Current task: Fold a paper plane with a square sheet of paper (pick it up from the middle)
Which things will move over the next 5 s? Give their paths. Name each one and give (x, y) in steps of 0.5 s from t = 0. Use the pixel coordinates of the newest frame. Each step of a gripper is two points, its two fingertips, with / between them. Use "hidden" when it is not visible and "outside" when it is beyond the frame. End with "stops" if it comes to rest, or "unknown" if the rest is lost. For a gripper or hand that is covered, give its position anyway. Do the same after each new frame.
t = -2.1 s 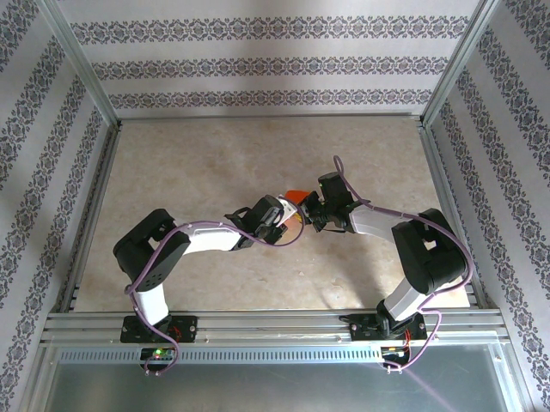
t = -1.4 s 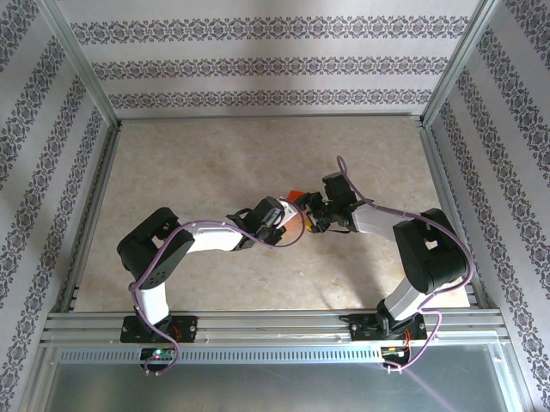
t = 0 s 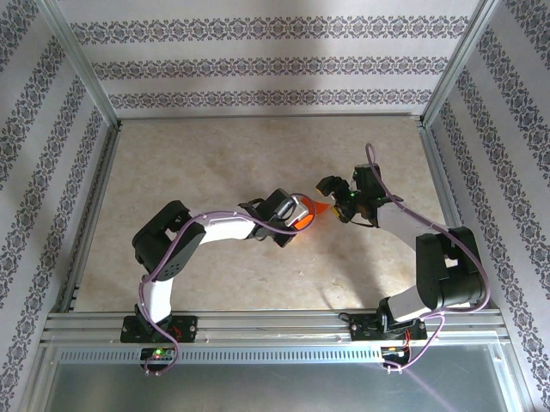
orange folded paper: (307, 215) (295, 215) (284, 215) (276, 214) stops
robot's left gripper: (291, 233)/(291, 234) (291, 235)/(291, 235) (282, 234)/(282, 234) (269, 233)/(269, 233) (270, 233)/(272, 234) (271, 233)/(274, 233) (272, 233)/(273, 233) (274, 233)/(274, 233) (273, 233)/(275, 232) (271, 232)/(276, 231) (271, 229)/(274, 228)
robot's right gripper: (319, 189)/(331, 207) (323, 192)/(335, 209) (311, 201)/(323, 212) (285, 207)/(292, 212) (274, 211)/(278, 214) (271, 212)/(275, 215) (271, 211)/(276, 215) (275, 219)/(279, 221) stops

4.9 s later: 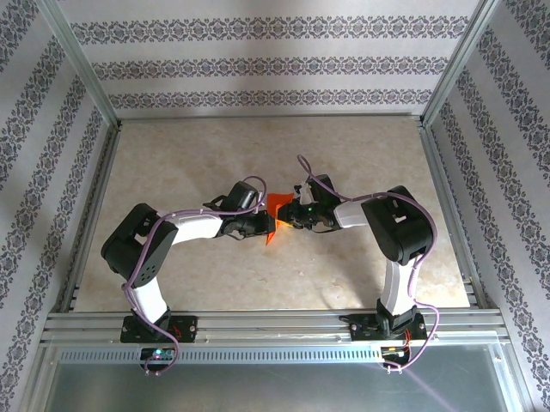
orange folded paper: (276, 212) (276, 212) (278, 212) (281, 213) (284, 215) (286, 215) (287, 215) (289, 216) (288, 216) (280, 215) (277, 214)
robot's left gripper: (271, 229)/(274, 228) (271, 230)/(273, 230) (270, 229)/(270, 229) (274, 228)/(274, 228) (279, 232)/(279, 232) (282, 234)/(282, 234) (286, 237)/(286, 237) (288, 240)/(288, 240) (286, 240)/(286, 240) (280, 236)/(280, 236) (278, 232)/(278, 232)
robot's right gripper: (276, 218)/(279, 220) (274, 217)/(279, 220) (277, 212)/(284, 217) (300, 200)/(309, 206) (314, 196)/(324, 203) (318, 199)/(329, 206) (330, 201)/(341, 210) (331, 202)/(342, 212) (331, 203)/(342, 213) (329, 205)/(341, 215) (311, 204)/(322, 212)

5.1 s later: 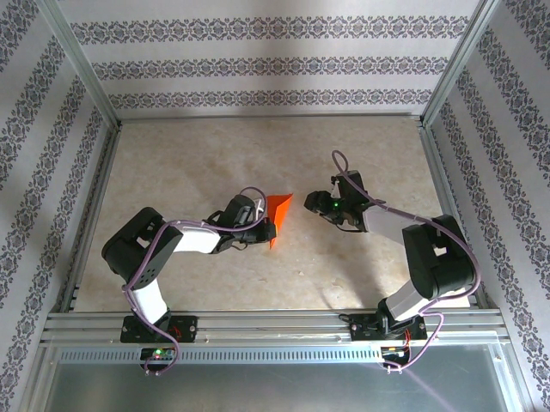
orange folded paper: (277, 214) (275, 213) (273, 211) (271, 210) stops
robot's left gripper: (276, 232)/(276, 232) (274, 230)/(274, 230) (272, 229)/(272, 228) (271, 228)/(271, 228) (271, 228)/(272, 227) (270, 228)/(271, 227) (270, 228)/(270, 228) (270, 228)/(270, 228) (270, 228)/(270, 228) (270, 228)/(271, 227) (261, 230)/(263, 227)
robot's right gripper: (307, 204)/(318, 211) (301, 206)/(312, 212) (287, 207)/(296, 212) (270, 208)/(275, 210) (265, 210)/(270, 212) stops

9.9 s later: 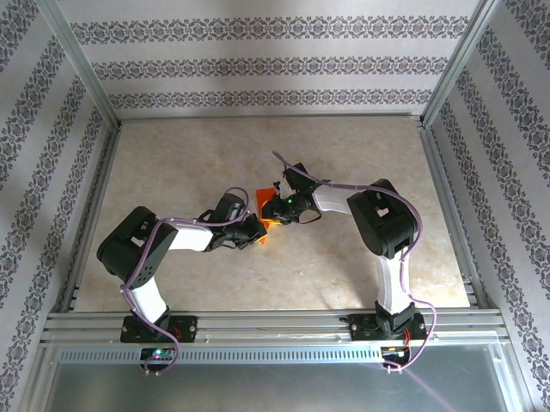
robot's left gripper: (266, 234)/(266, 233) (268, 235)/(268, 234) (268, 236)/(268, 236) (264, 249)/(264, 249) (263, 230)/(263, 230) (263, 229)/(263, 229) (262, 231)/(262, 231) (262, 231)/(262, 231) (262, 232)/(262, 231) (262, 232)/(262, 232) (268, 224)/(269, 224)
robot's right gripper: (263, 218)/(269, 221) (263, 218)/(269, 221) (264, 218)/(269, 221) (264, 218)/(269, 221) (265, 215)/(270, 219) (267, 214)/(272, 218) (267, 213)/(273, 217) (275, 204)/(280, 206) (269, 200)/(273, 202) stops

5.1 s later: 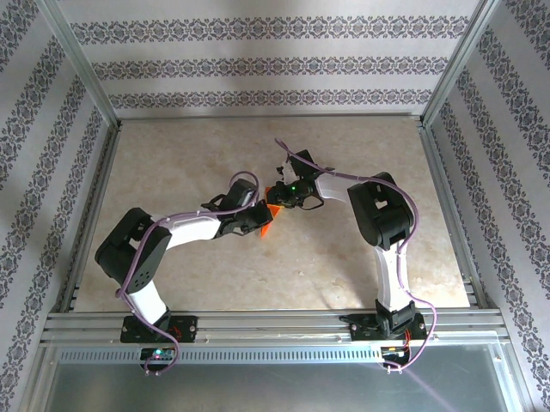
robot's left gripper: (270, 218)/(270, 218) (269, 218)/(269, 218) (267, 220)/(267, 220) (267, 220)/(267, 220) (267, 221)/(267, 221) (265, 223)/(265, 223) (264, 225)/(264, 225) (269, 220)/(269, 220) (272, 221)/(272, 221) (261, 236)/(261, 236) (264, 217)/(264, 217)
robot's right gripper: (268, 203)/(273, 204) (269, 202)/(274, 204) (277, 187)/(281, 188) (273, 207)/(276, 209) (289, 187)/(292, 189) (290, 187)/(293, 189) (276, 207)/(277, 208) stops

